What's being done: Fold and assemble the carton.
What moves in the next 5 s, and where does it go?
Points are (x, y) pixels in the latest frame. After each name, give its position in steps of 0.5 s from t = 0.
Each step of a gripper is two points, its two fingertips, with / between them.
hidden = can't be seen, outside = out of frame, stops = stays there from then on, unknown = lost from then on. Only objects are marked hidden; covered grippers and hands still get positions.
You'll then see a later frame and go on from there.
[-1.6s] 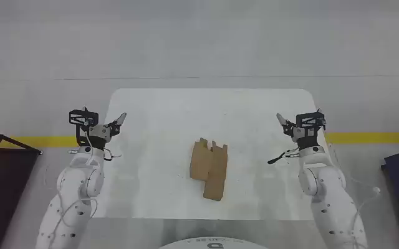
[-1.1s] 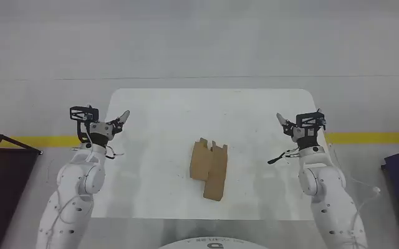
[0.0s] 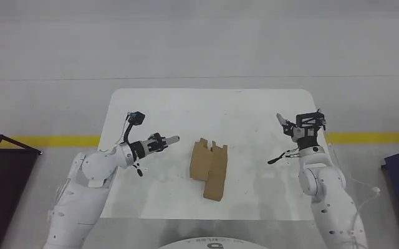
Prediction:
brown cardboard carton: (210, 168) (210, 168) (210, 168) (213, 168) (217, 167) (220, 162) (222, 153) (223, 152) (224, 151) (225, 150) (232, 138)
left gripper: (179, 138)/(159, 136) (190, 148)/(176, 148) (201, 158)/(192, 161) (204, 161)/(198, 163) (207, 163)/(203, 165) (208, 161)/(206, 162) (208, 153)/(206, 154) (208, 152)/(206, 153) (209, 151)/(207, 153) (205, 149)/(203, 152) (190, 137)/(185, 149)
right gripper: (277, 113)/(320, 110) (277, 113)/(320, 110) (277, 113)/(320, 110) (276, 113)/(318, 109) (275, 113)/(316, 109) (271, 124)/(304, 116) (263, 147)/(279, 134) (251, 157)/(260, 153) (232, 174)/(234, 181) (231, 171)/(232, 173) (238, 162)/(239, 163)

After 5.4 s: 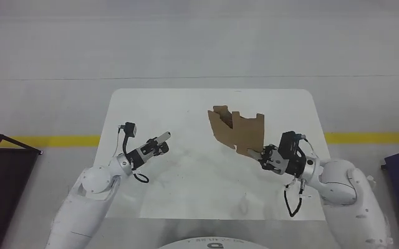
brown cardboard carton: (239, 131) (235, 141) (232, 150) (230, 151) (228, 143) (223, 140) (219, 140) (221, 144) (222, 144) (225, 141) (228, 136)
left gripper: (170, 133)/(166, 147) (170, 133)/(167, 147) (171, 133)/(167, 147) (176, 134)/(165, 140) (190, 140)/(168, 128) (208, 150)/(182, 125) (220, 157)/(192, 126) (229, 164)/(203, 131) (233, 167)/(208, 133) (230, 161)/(203, 128) (222, 152)/(194, 120)
right gripper: (248, 151)/(249, 151) (249, 154)/(250, 154) (250, 158)/(251, 156) (247, 159)/(248, 158) (240, 158)/(241, 157) (236, 156)/(238, 156) (233, 158)/(234, 157) (231, 160)/(233, 158) (231, 160)/(232, 159) (231, 158)/(232, 157) (231, 154)/(232, 153)

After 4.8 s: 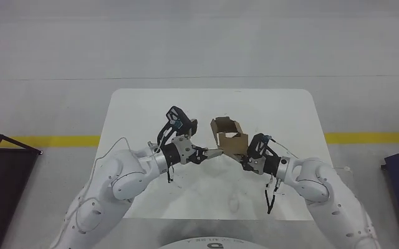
brown cardboard carton: (229, 136) (228, 137) (222, 138) (215, 141) (214, 142) (215, 141) (217, 141) (219, 141) (223, 139) (220, 143) (217, 145)
left gripper: (223, 151)/(195, 121) (219, 152)/(192, 118) (218, 156)/(193, 121) (220, 165)/(200, 129) (221, 170)/(203, 135) (221, 166)/(205, 135) (220, 161)/(209, 135) (220, 158)/(213, 136) (225, 161)/(211, 133) (227, 170)/(207, 136) (223, 174)/(206, 135)
right gripper: (231, 154)/(233, 153) (231, 154)/(232, 154) (228, 156)/(229, 155) (224, 158)/(225, 157) (223, 159)/(224, 158) (222, 159)/(224, 158) (222, 160)/(223, 159) (223, 160)/(224, 159) (223, 161)/(224, 160) (219, 164)/(221, 162) (220, 166)/(221, 164)

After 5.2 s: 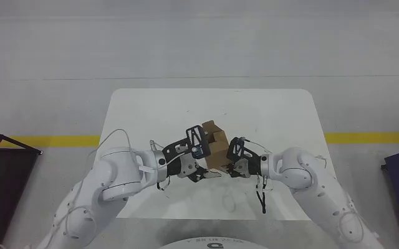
brown cardboard carton: (216, 146) (215, 146) (208, 149) (213, 146) (213, 143) (214, 144) (213, 145) (211, 146) (209, 151) (206, 156) (211, 160)
left gripper: (221, 175)/(206, 134) (217, 166)/(207, 136) (219, 167)/(208, 141) (218, 157)/(206, 134) (217, 152)/(191, 113) (200, 136)/(172, 116) (203, 138)/(178, 120) (202, 136)/(177, 117) (192, 124)/(165, 104) (202, 135)/(178, 109) (207, 143)/(185, 114)

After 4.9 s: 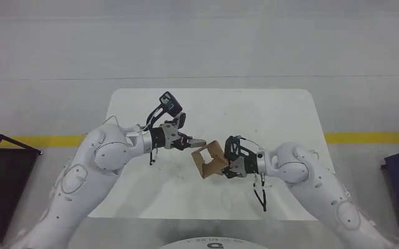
brown cardboard carton: (210, 159) (213, 163) (215, 160) (219, 159) (220, 159) (221, 159) (220, 158) (219, 156) stops
left gripper: (206, 143)/(184, 113) (210, 147)/(190, 116) (211, 148)/(192, 115) (214, 151)/(196, 116) (217, 154)/(199, 118) (219, 156)/(202, 119) (219, 156)/(203, 118) (218, 151)/(200, 114) (216, 147)/(197, 110) (222, 158)/(205, 123) (223, 162)/(207, 127)
right gripper: (216, 169)/(217, 168) (218, 171)/(219, 169) (220, 167)/(221, 166) (222, 165)/(223, 164) (223, 164)/(223, 163) stops

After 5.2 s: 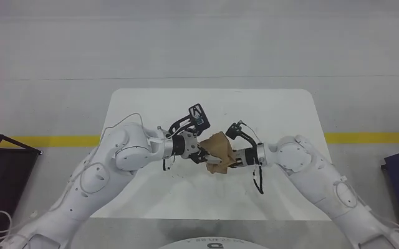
left gripper: (221, 161)/(206, 126) (220, 157)/(208, 129) (218, 154)/(210, 131) (219, 153)/(209, 125) (218, 150)/(207, 120) (215, 145)/(205, 120) (216, 145)/(210, 127) (216, 145)/(215, 135) (218, 152)/(215, 138) (221, 160)/(211, 129) (223, 156)/(209, 118)

